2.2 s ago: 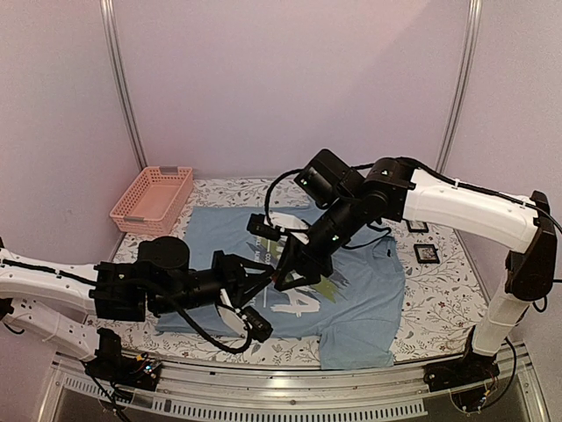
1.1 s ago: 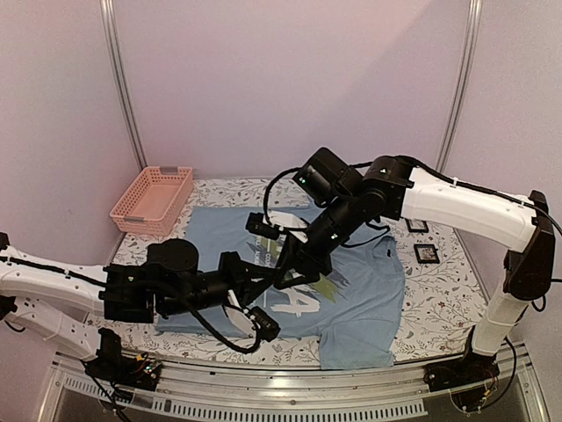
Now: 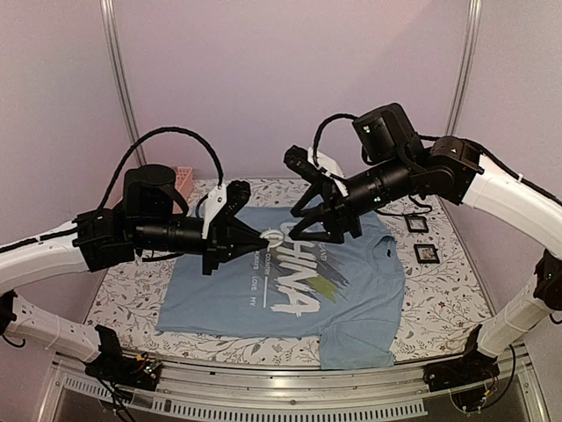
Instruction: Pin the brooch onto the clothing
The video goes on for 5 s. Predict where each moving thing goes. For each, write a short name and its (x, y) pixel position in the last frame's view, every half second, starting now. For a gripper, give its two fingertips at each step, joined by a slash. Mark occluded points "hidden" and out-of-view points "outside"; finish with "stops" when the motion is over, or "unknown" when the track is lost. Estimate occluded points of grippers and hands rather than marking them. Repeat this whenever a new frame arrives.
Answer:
round white brooch: (273, 238) (272, 237) (271, 236) (270, 238) (269, 227) (273, 197) (278, 170) (279, 170) (277, 173) (282, 179) (286, 187)
robot's left gripper: (267, 242)/(267, 242) (268, 244)/(268, 244) (266, 240)/(266, 240) (266, 240)/(266, 240) (248, 214)/(257, 241) (252, 186)/(259, 205) (269, 174)/(271, 187) (273, 175)/(273, 175) (270, 179)/(270, 179) (275, 186)/(275, 186) (279, 193)/(279, 193)
robot's right gripper: (290, 237)/(292, 216) (282, 242)/(282, 222) (277, 232)/(277, 221) (274, 235)/(274, 235) (269, 221)/(269, 221) (288, 181)/(288, 181) (289, 170)/(289, 170) (289, 170)/(289, 170) (295, 183)/(296, 165) (284, 194)/(284, 182) (285, 198)/(285, 186)

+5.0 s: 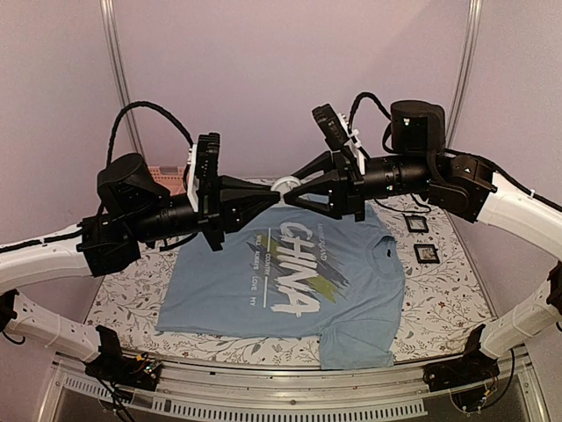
round white brooch: (286, 187) (287, 189) (288, 190) (288, 192) (288, 195) (288, 195) (288, 195) (289, 195) (286, 194) (267, 193) (263, 204)
robot's left gripper: (279, 194)/(279, 194) (279, 196)/(279, 196) (280, 196)/(280, 196) (280, 199)/(280, 199) (281, 201)/(281, 201) (281, 201)/(281, 201) (281, 201)/(281, 201) (282, 202)/(282, 202) (282, 201)/(282, 201) (258, 195)/(258, 195) (255, 208)/(255, 208)
robot's right gripper: (285, 199)/(285, 186) (290, 204)/(289, 186) (291, 202)/(290, 189) (295, 202)/(294, 187) (295, 198)/(294, 188) (295, 199)/(293, 188) (295, 199)/(293, 189) (294, 197)/(293, 194) (294, 207)/(291, 191) (319, 202)/(318, 173) (312, 193)/(315, 170)

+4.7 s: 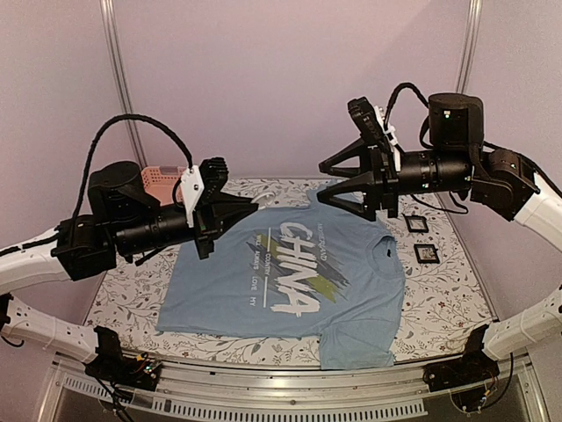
round white brooch: (263, 200) (262, 208) (287, 209) (293, 212) (301, 213) (305, 216) (335, 234) (353, 257) (357, 271) (361, 267) (370, 253)
robot's left gripper: (257, 205)/(257, 205) (255, 213)/(255, 213) (282, 212)/(282, 212) (285, 216)/(285, 216) (293, 218)/(293, 218) (299, 216)/(301, 226) (253, 255)/(269, 265) (209, 279)/(223, 276) (184, 291)/(198, 285) (174, 292)/(189, 287) (297, 230)/(311, 244)
robot's right gripper: (318, 197)/(319, 170) (304, 189)/(307, 170) (303, 208)/(301, 194) (315, 212)/(313, 200) (313, 215)/(311, 205) (313, 220)/(313, 219) (343, 246)/(343, 246) (356, 268)/(357, 268) (359, 274)/(360, 274) (363, 270)/(363, 270) (371, 257)/(372, 257)

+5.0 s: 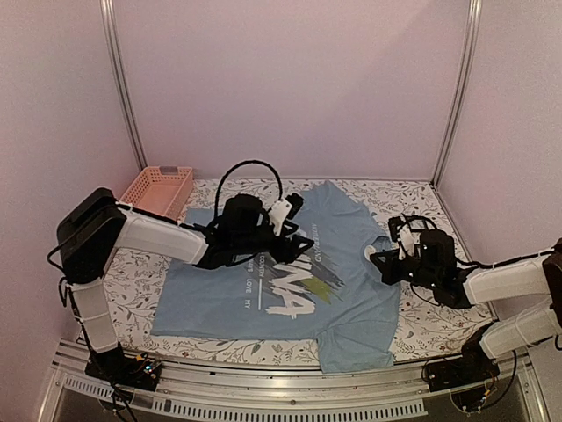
round white brooch: (370, 253) (371, 255) (367, 260) (354, 260) (349, 275) (344, 276) (340, 276) stops
robot's left gripper: (297, 230)/(311, 244) (342, 275)/(346, 292) (340, 285)/(340, 285) (339, 282)/(339, 282) (333, 285)/(333, 285) (333, 287)/(333, 287) (333, 286)/(333, 286) (333, 282)/(333, 282) stops
robot's right gripper: (371, 257)/(372, 257) (374, 260)/(374, 259) (371, 264)/(371, 263) (357, 261)/(357, 261) (352, 279)/(353, 279) (348, 278)/(348, 278) (343, 279)/(343, 279) stops

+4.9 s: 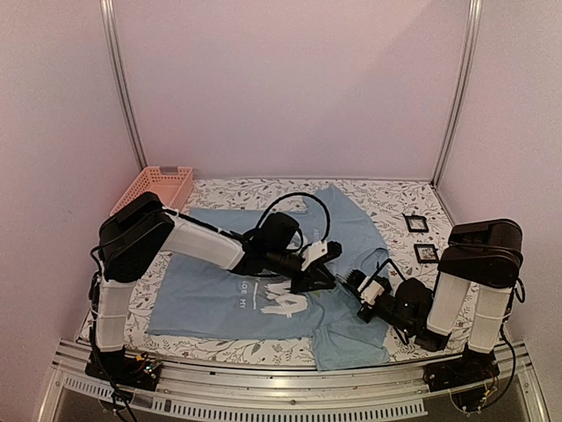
round white brooch: (340, 280) (339, 278) (339, 277) (338, 277) (337, 278) (337, 278) (337, 277) (335, 275) (333, 273) (331, 273) (330, 278)
robot's left gripper: (333, 280)/(333, 285) (333, 282)/(333, 283) (335, 280)/(335, 281) (335, 280)/(335, 281) (324, 280)/(325, 288) (327, 277)/(329, 290) (331, 284)/(331, 286) (333, 284)/(333, 284) (334, 284)/(334, 284) (334, 280)/(335, 283) (319, 276)/(322, 292)
robot's right gripper: (344, 283)/(345, 283) (344, 285)/(344, 285) (342, 282)/(343, 282) (340, 281)/(341, 281) (340, 282)/(340, 282) (340, 283)/(340, 283) (339, 283)/(340, 283) (336, 279)/(336, 279) stops

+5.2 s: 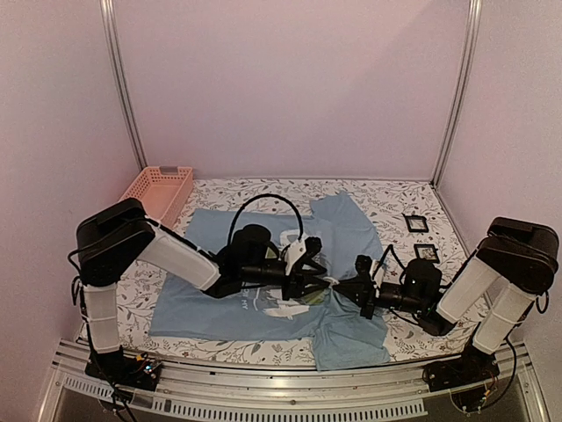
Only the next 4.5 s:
robot's left gripper: (325, 272)/(327, 284) (326, 283)/(327, 283) stops

